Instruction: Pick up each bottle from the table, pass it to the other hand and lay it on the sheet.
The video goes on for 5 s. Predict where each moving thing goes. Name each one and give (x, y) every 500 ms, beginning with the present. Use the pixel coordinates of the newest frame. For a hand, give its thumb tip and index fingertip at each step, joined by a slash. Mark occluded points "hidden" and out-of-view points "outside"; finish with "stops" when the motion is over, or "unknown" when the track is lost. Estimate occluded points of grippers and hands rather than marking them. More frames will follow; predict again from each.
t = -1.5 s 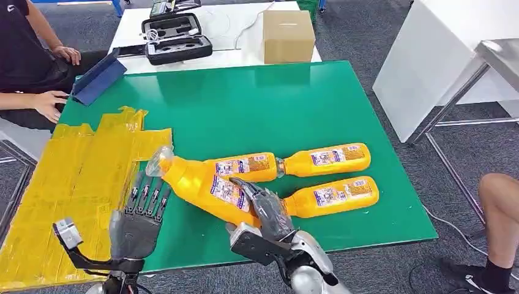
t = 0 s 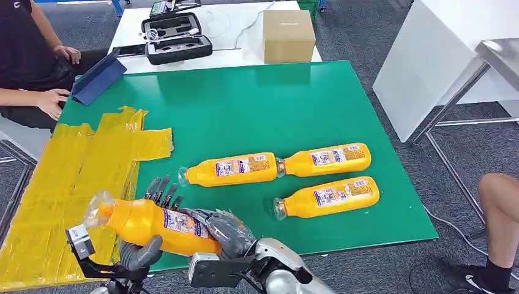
orange detergent bottle: (158, 226) (157, 220) (146, 205) (97, 156) (99, 157) (111, 172) (116, 176) (119, 177) (120, 177) (117, 165) (87, 125)
left robot hand: (157, 239)/(156, 179) (164, 229)/(151, 183) (162, 213)/(142, 177) (130, 170)/(120, 131) (128, 169)/(124, 136) (133, 181)/(139, 155) (144, 163)/(151, 133) (158, 134)/(160, 101) (146, 115)/(149, 71) (141, 116)/(142, 64) (140, 118)/(141, 64)
right robot hand: (203, 253)/(180, 210) (208, 247)/(200, 195) (219, 232)/(222, 173) (253, 180)/(255, 130) (256, 166)/(260, 113) (253, 163)/(252, 115) (259, 164)/(256, 120) (268, 167)/(264, 125) (270, 172)/(265, 131) (264, 179)/(257, 138) (263, 186)/(255, 150)
human hand on the left: (69, 93)/(68, 99) (67, 95)/(66, 103) (65, 97)/(65, 106) (65, 96)/(64, 106) (66, 95)/(63, 106) (68, 93)/(66, 102) (59, 99)/(60, 109) (45, 108)/(51, 120) (53, 129)/(54, 142) (92, 148)/(87, 165) (71, 128)/(78, 146)

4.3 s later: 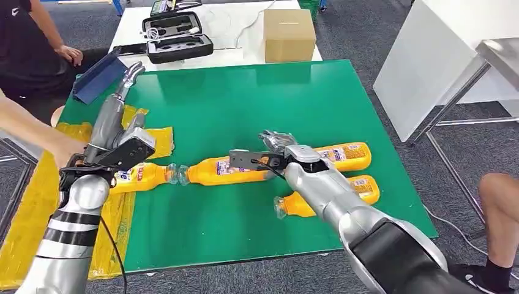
orange detergent bottle: (120, 177) (114, 148) (48, 92) (102, 40) (132, 44) stops
orange detergent bottle: (230, 169) (230, 169) (231, 172) (235, 176) (237, 180) (237, 177) (235, 166) (235, 166) (235, 166) (235, 170) (237, 171)
orange detergent bottle: (325, 160) (325, 160) (328, 160) (333, 161) (340, 167) stops
left robot hand: (141, 116)/(142, 64) (142, 117)/(142, 63) (137, 119)/(139, 64) (137, 124)/(141, 68) (138, 129)/(142, 72) (140, 131)/(144, 75) (138, 133)/(144, 84) (138, 133)/(145, 84) (140, 131)/(148, 80) (141, 127)/(150, 76) (141, 125)/(151, 76)
right robot hand: (267, 176)/(260, 135) (260, 183)/(252, 144) (267, 191)/(260, 158) (274, 191)/(269, 158) (282, 188)/(277, 157) (283, 185)/(279, 154) (285, 179)/(282, 144) (291, 179)/(283, 123) (261, 169)/(250, 124) (248, 176)/(237, 135) (260, 185)/(254, 151)
human hand on the left: (91, 149)/(85, 166) (94, 146)/(89, 163) (36, 102)/(62, 119) (95, 34)/(117, 47) (131, 35)/(143, 48) (120, 35)/(130, 47) (54, 37)/(68, 47) (72, 78)/(79, 85) (78, 85)/(82, 91) outside outside

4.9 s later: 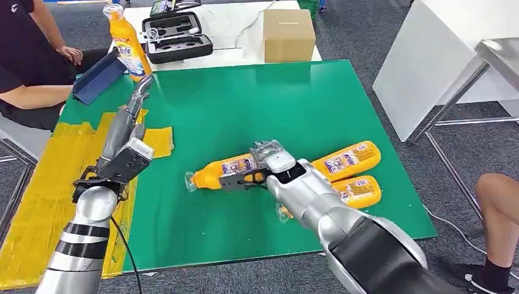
orange detergent bottle: (235, 170) (245, 177) (247, 177) (248, 175) (229, 131) (211, 121) (193, 124) (173, 145) (159, 159) (147, 172) (142, 178)
left robot hand: (141, 125)/(151, 76) (141, 123)/(151, 76) (142, 124)/(152, 77) (142, 125)/(152, 78) (120, 143)/(145, 106) (128, 167)/(138, 127) (143, 188)/(133, 144) (158, 185)/(136, 150) (164, 188)/(141, 142) (168, 193)/(146, 132) (170, 195)/(147, 136)
right robot hand: (256, 184)/(251, 149) (273, 192)/(269, 158) (277, 192)/(273, 159) (277, 192)/(275, 158) (266, 153)/(263, 120) (255, 149)/(251, 109) (244, 156)/(237, 108) (230, 174)/(218, 127) (216, 188)/(203, 142) (203, 201)/(190, 157) (197, 207)/(184, 164)
human hand on the left: outside outside outside outside outside outside outside outside outside (18, 4)/(31, 4) (29, 35)/(39, 36)

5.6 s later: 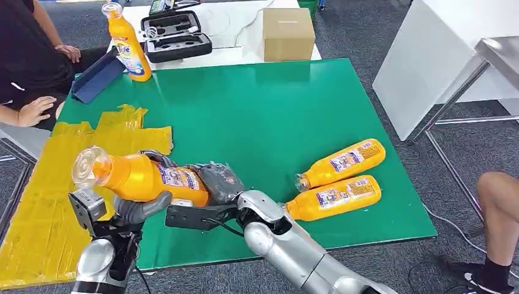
orange detergent bottle: (144, 179) (129, 172) (109, 167) (109, 177) (119, 183) (119, 181) (119, 181) (112, 175) (93, 157) (74, 139) (74, 112)
left robot hand: (170, 196)/(144, 152) (160, 189)/(139, 150) (139, 183)/(125, 146) (130, 190)/(126, 156) (134, 194)/(135, 161) (133, 192)/(133, 157) (121, 173)/(113, 139) (106, 143)/(90, 111) (108, 142)/(96, 103) (111, 140)/(101, 95) (112, 139)/(105, 89)
right robot hand: (197, 209)/(185, 166) (233, 187)/(237, 135) (280, 172)/(294, 112) (312, 176)/(323, 113) (318, 183)/(325, 120) (333, 188)/(334, 133) (352, 205)/(349, 155) (360, 223)/(359, 173) (359, 214)/(361, 172) (358, 206)/(363, 172) (351, 202)/(354, 172)
human hand on the left: (50, 98)/(55, 101) (49, 99)/(54, 102) (49, 100)/(54, 102) (49, 99)/(54, 102) (50, 101)/(55, 103) (46, 97)/(52, 102) (50, 117)/(53, 131) (66, 146)/(65, 171) (70, 131)/(71, 153) (73, 115)/(77, 134) (84, 91)/(89, 108)

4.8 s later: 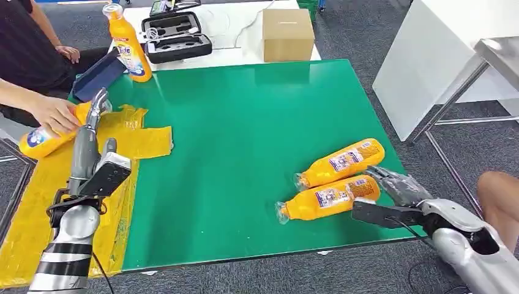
orange detergent bottle: (63, 128) (90, 87) (112, 54) stops
orange detergent bottle: (331, 199) (331, 199) (331, 199) (331, 199) (330, 198) (328, 196) (327, 196) (326, 197) (327, 202) (332, 215) (331, 213)
orange detergent bottle: (343, 163) (339, 162) (337, 161) (337, 160) stops
left robot hand: (112, 140)/(105, 90) (113, 138)/(106, 87) (113, 138)/(107, 87) (107, 143)/(101, 94) (104, 144)/(99, 95) (102, 142)/(98, 93) (102, 143)/(98, 94) (102, 143)/(98, 95) (103, 141)/(100, 94) (104, 134)/(103, 88) (105, 137)/(111, 92)
right robot hand: (358, 201)/(364, 171) (340, 204)/(340, 172) (330, 206)/(325, 171) (351, 200)/(349, 166) (356, 205)/(353, 170) (349, 215)/(344, 180) (343, 214)/(341, 180) (337, 213)/(338, 179) (335, 217)/(336, 182) (340, 227)/(334, 191) (341, 225)/(337, 192)
human hand on the left: (75, 106)/(81, 123) (96, 70)/(102, 86) (107, 46)/(114, 58) (84, 64)/(91, 70) (76, 75)/(83, 79) (78, 81)/(84, 87) outside outside outside outside outside

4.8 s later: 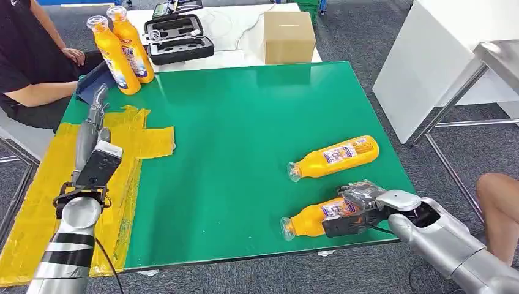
orange detergent bottle: (333, 215) (323, 205) (295, 179) (264, 171) (242, 156) (232, 153) (210, 168) (182, 189) (191, 185) (202, 195) (208, 203)
left robot hand: (105, 130)/(105, 84) (99, 154)/(113, 107) (85, 195)/(100, 138) (139, 207)/(118, 136) (185, 218)/(153, 139) (199, 222)/(169, 149) (204, 227)/(170, 154) (198, 226)/(165, 152) (206, 230)/(164, 162) (224, 242)/(190, 170) (236, 246)/(207, 173)
right robot hand: (342, 227)/(338, 192) (336, 220)/(332, 184) (310, 208)/(309, 154) (273, 203)/(279, 148) (248, 188)/(256, 134) (241, 187)/(247, 131) (228, 202)/(226, 146) (198, 234)/(200, 169) (203, 239)/(211, 179) (216, 247)/(222, 187) (221, 250)/(230, 196)

